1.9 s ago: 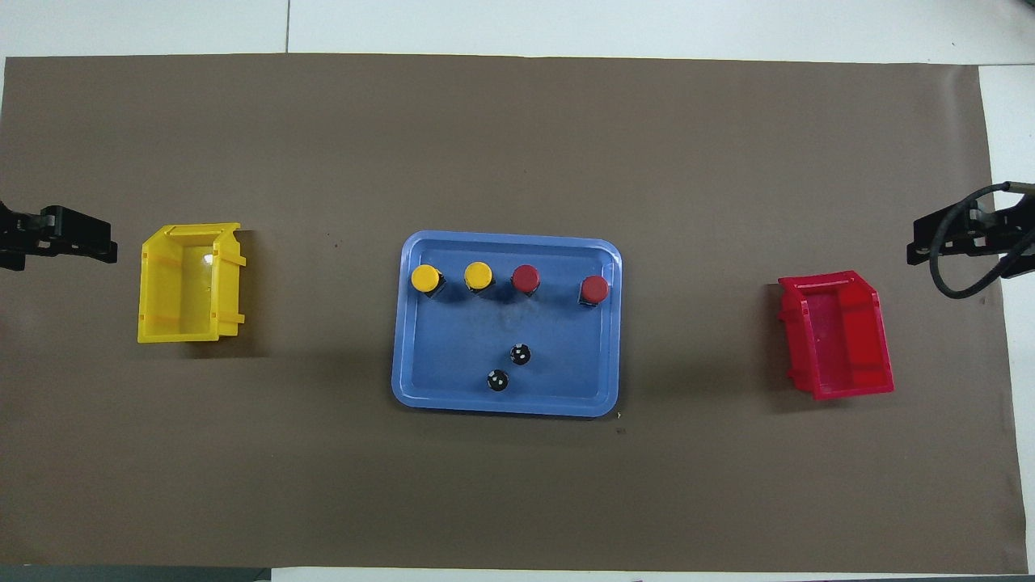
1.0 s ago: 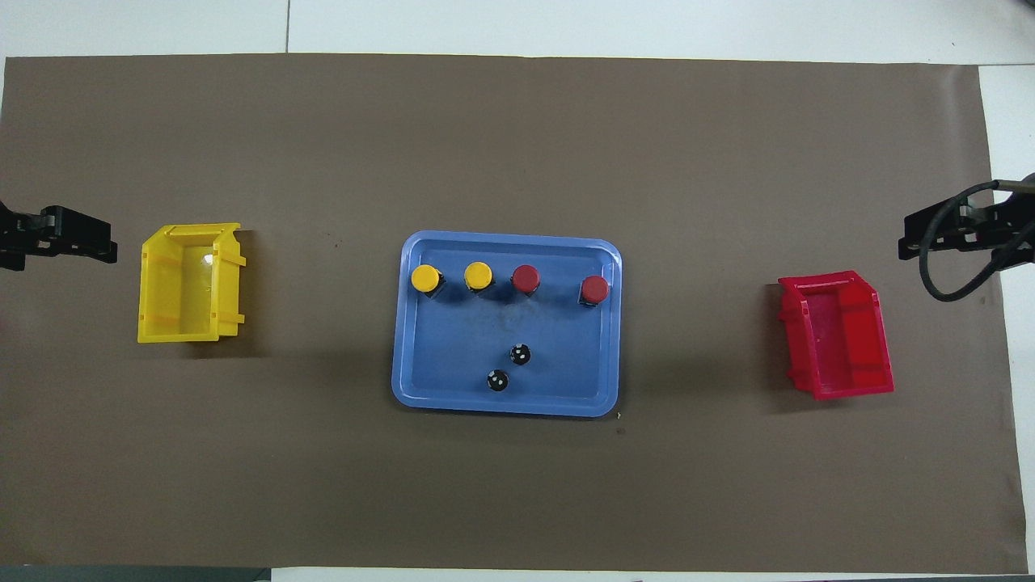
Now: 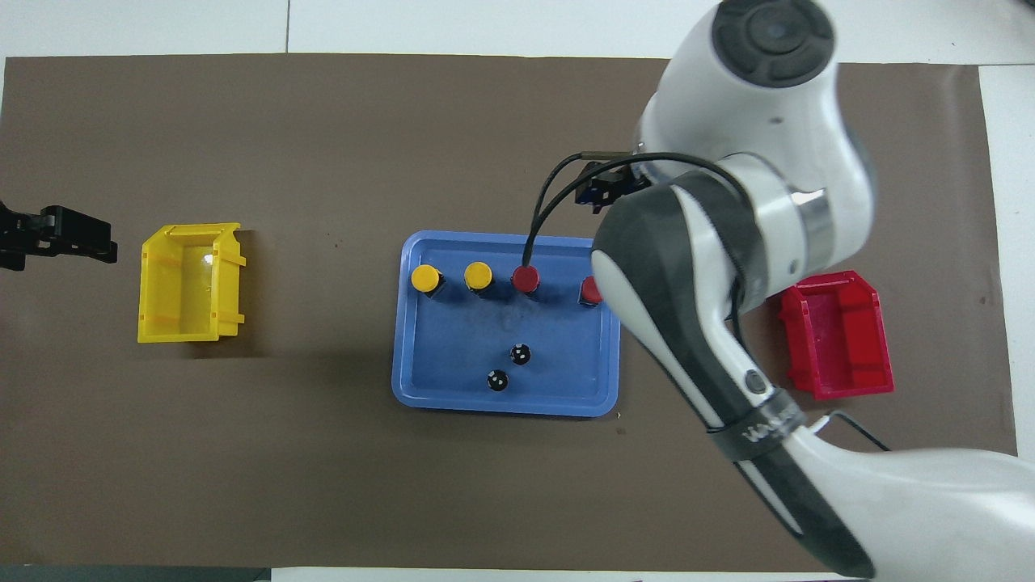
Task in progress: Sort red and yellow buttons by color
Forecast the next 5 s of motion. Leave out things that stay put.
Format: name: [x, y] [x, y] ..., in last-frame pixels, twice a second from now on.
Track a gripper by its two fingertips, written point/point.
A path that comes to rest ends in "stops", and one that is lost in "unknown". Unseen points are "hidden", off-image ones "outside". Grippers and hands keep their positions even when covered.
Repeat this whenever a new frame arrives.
red push button: [593, 291] hidden hidden [593, 291] hidden hidden hidden [777, 298] [864, 346] [863, 359] [855, 361]
robot's left gripper: [106, 251]/[19, 259] [106, 251]/[19, 259] [127, 253]/[40, 257] [131, 255]/[44, 260] [124, 245]/[38, 251] [133, 243]/[50, 250] [136, 229]/[56, 239] [365, 236]/[304, 249] [429, 254]/[380, 262] [451, 278]/[404, 284] [442, 275]/[406, 280]
robot's right gripper: [674, 209]/[601, 204] [627, 260]/[566, 255] [633, 282]/[573, 277] [625, 286]/[573, 282] [618, 287]/[576, 284] [606, 291]/[578, 290] [628, 260]/[600, 257] [816, 291]/[784, 293] [913, 354]/[884, 360] [889, 357]/[862, 362] [873, 360]/[847, 365]

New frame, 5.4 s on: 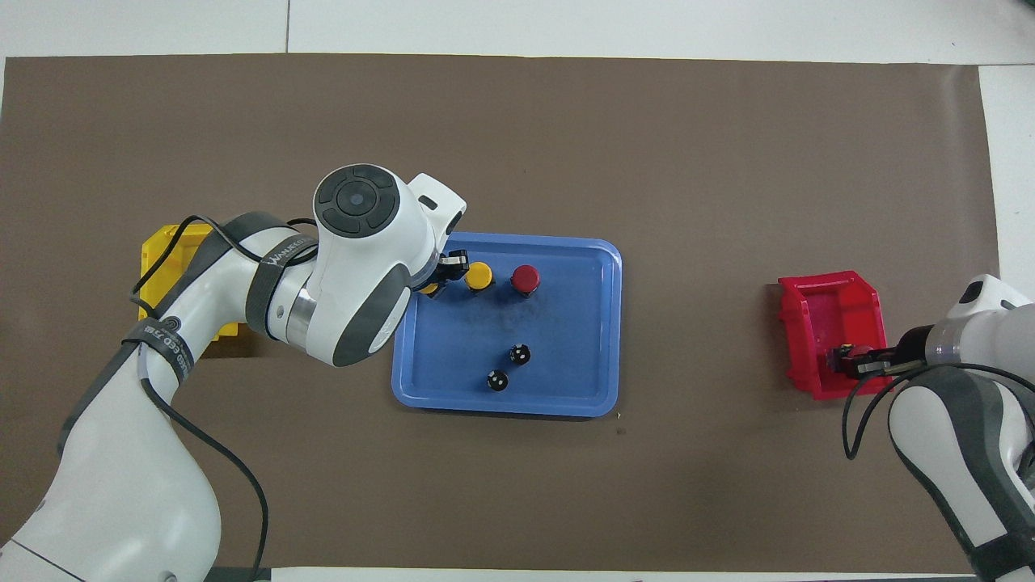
red push button: [526, 280] [526, 280] [526, 280] [526, 280] hidden hidden hidden hidden hidden [722, 243] [797, 277]
yellow push button: [425, 280] [303, 273] [218, 276] [169, 291] [183, 303] [185, 305] [184, 306] [184, 306] [184, 306] hidden hidden
robot's left gripper: [441, 276]/[415, 281] [326, 269]/[294, 275] [146, 251]/[113, 252] [163, 287]/[133, 288] [189, 304]/[162, 304] [195, 303]/[158, 303] [177, 278]/[109, 275] [105, 258]/[14, 251] [126, 256]/[36, 246] [342, 237]/[269, 240] [488, 273]/[424, 280]
robot's right gripper: [868, 358]/[842, 363] [862, 355]/[831, 362] [889, 314]/[843, 325] [683, 247]/[620, 248] [552, 251]/[498, 249] [557, 259]/[505, 257] [557, 267]/[507, 265] [551, 273]/[508, 272] [545, 259]/[519, 258] [744, 230]/[712, 231] [896, 276]/[867, 280]

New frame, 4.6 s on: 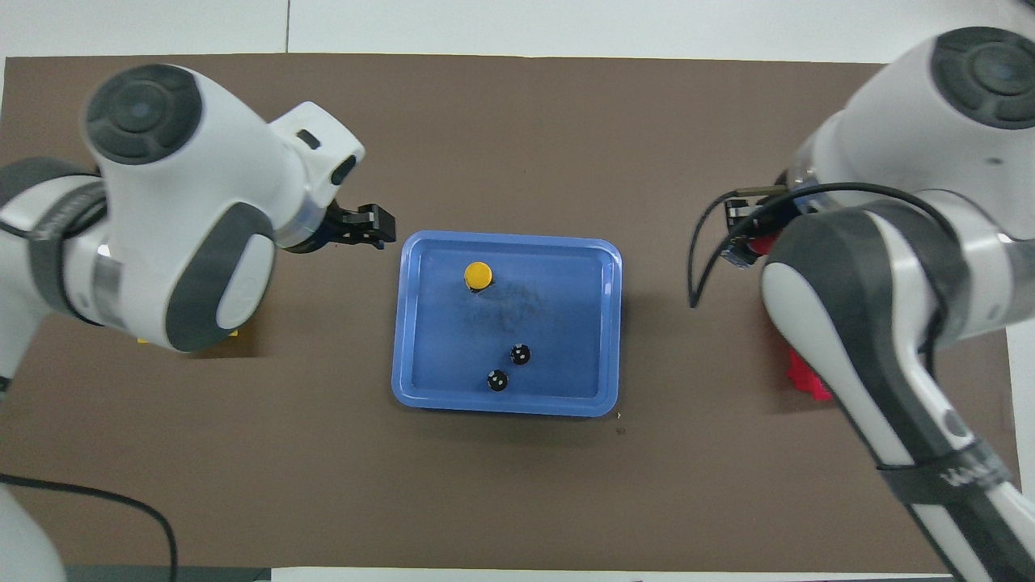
red push button: [752, 246] [803, 281] [839, 308] [832, 313] stops
yellow push button: [479, 276] hidden hidden hidden [391, 250] [200, 223] [175, 234] [182, 246] [186, 254] stops
robot's left gripper: [373, 238]/[301, 243] [494, 275]/[430, 282] [506, 272]/[449, 281] [491, 274]/[465, 279] [397, 241]/[367, 246] [181, 216]/[148, 215] [177, 233]/[148, 228] [177, 243]/[149, 237] [183, 260]/[157, 255] [191, 259]/[166, 254] [194, 259]/[168, 253]
robot's right gripper: [776, 234]/[744, 235] [893, 282]/[865, 286] [871, 298]/[844, 302] [858, 303]/[832, 307] [846, 310]/[820, 315] [857, 308]/[817, 317] [941, 268]/[870, 276] outside/[969, 263] outside/[997, 256] outside/[1028, 260] outside/[1012, 261]

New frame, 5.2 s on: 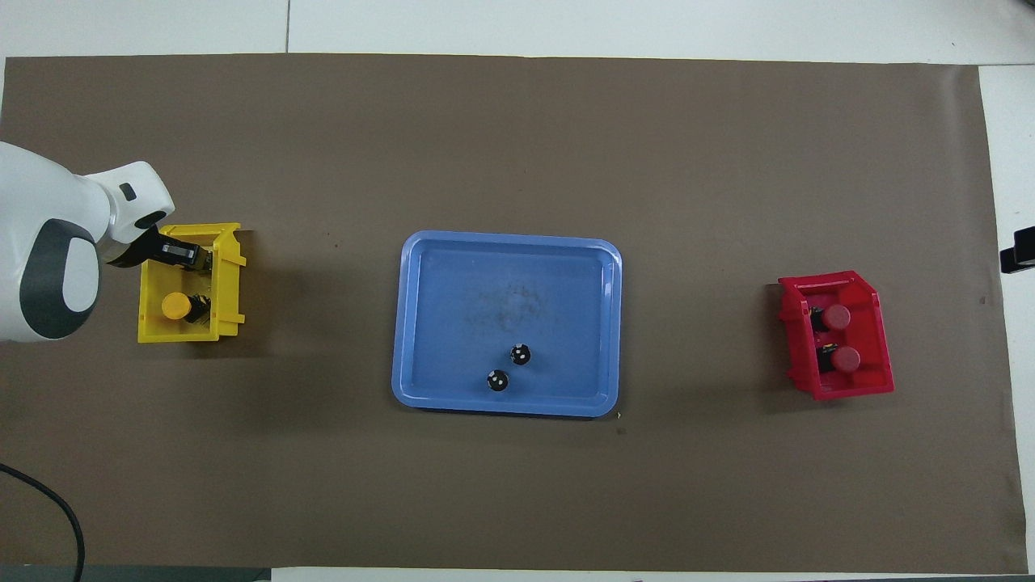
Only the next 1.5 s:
robot's left gripper: [195, 259]/[165, 253] [183, 244]/[136, 235] [146, 216]/[71, 206] [131, 227]/[46, 223]
robot's right gripper: outside/[1012, 261] outside/[993, 263] outside/[982, 263] outside/[982, 263]

